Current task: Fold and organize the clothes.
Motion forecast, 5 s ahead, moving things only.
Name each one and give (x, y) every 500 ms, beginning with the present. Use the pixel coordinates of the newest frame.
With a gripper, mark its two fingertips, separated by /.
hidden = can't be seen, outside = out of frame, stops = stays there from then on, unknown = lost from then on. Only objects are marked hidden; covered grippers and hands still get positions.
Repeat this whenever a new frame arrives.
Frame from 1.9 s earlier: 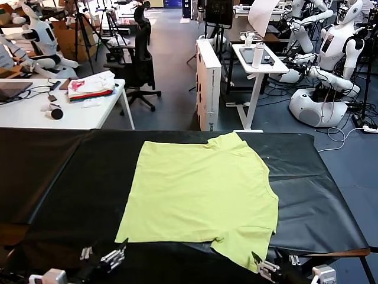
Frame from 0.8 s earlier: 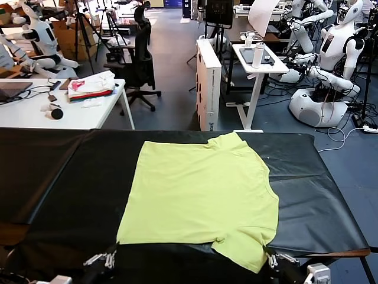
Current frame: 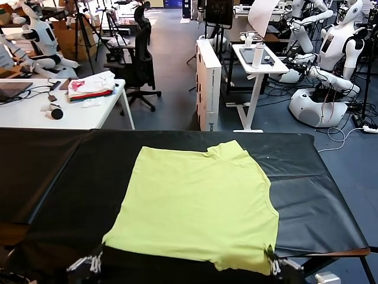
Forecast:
lime green T-shirt: (196, 205) (194, 189) (195, 184) (196, 183) (196, 182) (196, 182) (193, 186) (190, 189) (187, 193) (182, 197) (180, 199)
robot's left gripper: (107, 235)/(110, 235) (111, 206)/(113, 205) (118, 191)/(120, 191) (120, 189)/(122, 189) (111, 189)/(125, 189) (110, 204)/(133, 203) (118, 209)/(134, 208) (119, 213)/(122, 213) (105, 227)/(107, 227) (88, 234)/(99, 233) (73, 223)/(100, 221)
robot's right gripper: (263, 221)/(261, 221) (266, 199)/(264, 199) (257, 184)/(255, 185) (254, 182)/(252, 182) (272, 191)/(250, 196) (279, 208)/(257, 215) (272, 212)/(264, 214) (271, 220)/(269, 221) (264, 227)/(262, 228) (273, 225)/(252, 235) (275, 199)/(252, 205)

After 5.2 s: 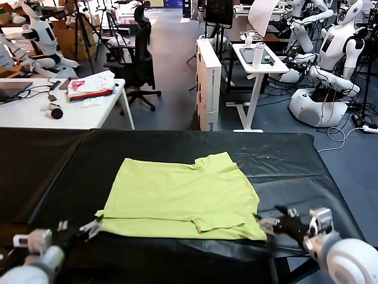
lime green T-shirt: (180, 199) (180, 199) (180, 199) (180, 199) (180, 199) (180, 199) (180, 199) (181, 202) (181, 205) (182, 209) (182, 212)
robot's left gripper: (82, 206)/(108, 207) (94, 179)/(116, 177) (107, 160)/(125, 157) (115, 157)/(133, 154) (118, 158)/(135, 156) (120, 160)/(137, 157) (128, 157)/(133, 157) (125, 156)/(127, 155) (122, 168)/(124, 168) (114, 182)/(116, 182) (107, 200)/(109, 200)
robot's right gripper: (274, 184)/(252, 188) (262, 164)/(242, 167) (241, 155)/(222, 158) (238, 153)/(219, 156) (241, 158)/(222, 161) (240, 163)/(225, 165) (232, 164)/(230, 164) (234, 154)/(232, 154) (241, 164)/(239, 165) (247, 188)/(245, 188) (248, 200)/(247, 201)

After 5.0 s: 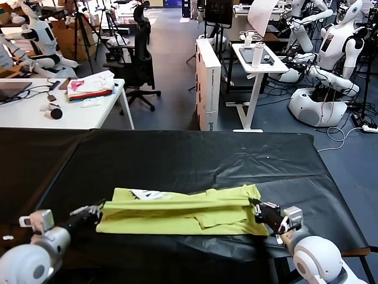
lime green T-shirt: (182, 212) (184, 212) (184, 212) (184, 212) (184, 212) (184, 210) (182, 206) (181, 203) stops
robot's left gripper: (107, 200)/(109, 200) (92, 211)/(111, 209) (95, 191)/(118, 188) (106, 189)/(127, 186) (114, 192)/(130, 190) (119, 186)/(121, 186) (112, 178)/(114, 178) (96, 182)/(115, 178) (97, 194)/(115, 190) (104, 194)/(120, 189) (109, 199)/(125, 194)
robot's right gripper: (248, 200)/(247, 201) (264, 189)/(243, 194) (270, 180)/(249, 182) (268, 185)/(247, 185) (258, 185)/(251, 185) (256, 181)/(254, 181) (253, 180)/(251, 180) (267, 164)/(247, 166) (277, 174)/(255, 181) (278, 181)/(256, 188) (276, 182)/(254, 189)

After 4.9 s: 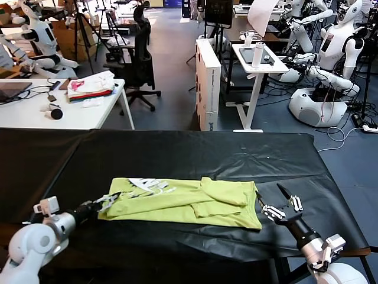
lime green T-shirt: (180, 202) (181, 202) (177, 202) (146, 202) (168, 202) (177, 202) (182, 202) stops
robot's left gripper: (107, 198)/(124, 193) (110, 199)/(126, 195) (113, 197)/(115, 196) (81, 192)/(84, 192) (139, 187)/(141, 187) (181, 190)/(183, 189) (196, 192)/(199, 192) (206, 195)/(209, 194) (207, 199)/(222, 196) (187, 184)/(206, 182) (152, 183)/(173, 181)
robot's right gripper: (277, 182)/(255, 189) (276, 182)/(254, 188) (277, 181)/(254, 187) (275, 182)/(252, 188) (284, 189)/(260, 194) (290, 195)/(265, 200) (287, 197)/(263, 202) (287, 198)/(262, 203) (285, 198)/(261, 202) (256, 195)/(235, 207) (217, 206)/(204, 232)

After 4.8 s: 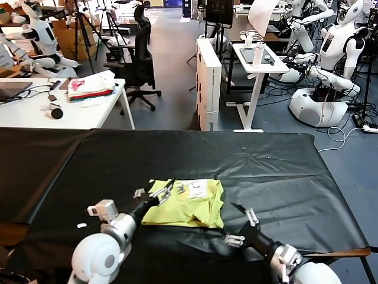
lime green T-shirt: (184, 203) (184, 203) (184, 203) (184, 203) (184, 204) (184, 204) (184, 204) (176, 203) (155, 201) (105, 195) (138, 193)
robot's left gripper: (157, 181)/(177, 179) (151, 184)/(171, 182) (150, 185)/(170, 183) (148, 186)/(169, 184) (143, 185)/(164, 184) (141, 193)/(160, 190) (143, 197)/(162, 193) (153, 194)/(157, 193) (129, 190)/(131, 190) (65, 174)/(69, 174) (149, 173)/(152, 172)
robot's right gripper: (226, 203)/(210, 225) (211, 208)/(202, 230) (209, 217)/(208, 220) (219, 219)/(218, 221) (236, 204)/(220, 228) (249, 196)/(229, 216) (249, 196)/(229, 215) (249, 197)/(228, 216) (252, 194)/(230, 211) (254, 192)/(233, 206) (263, 196)/(240, 208)

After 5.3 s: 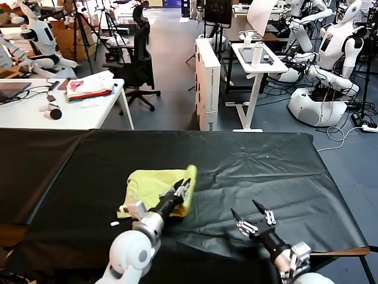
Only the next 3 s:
lime green T-shirt: (158, 192) (162, 193) (167, 194) (183, 192) (192, 191) stops
robot's left gripper: (183, 178)/(188, 177) (172, 176)/(193, 176) (148, 177)/(171, 177) (135, 180)/(157, 179) (120, 177)/(144, 178) (80, 198)/(107, 199) (60, 238)/(90, 237)
robot's right gripper: (255, 198)/(233, 206) (228, 195)/(209, 196) (205, 192)/(193, 193) (216, 192)/(214, 192) (250, 173)/(232, 180) (282, 192)/(257, 199) (286, 225)/(258, 231)

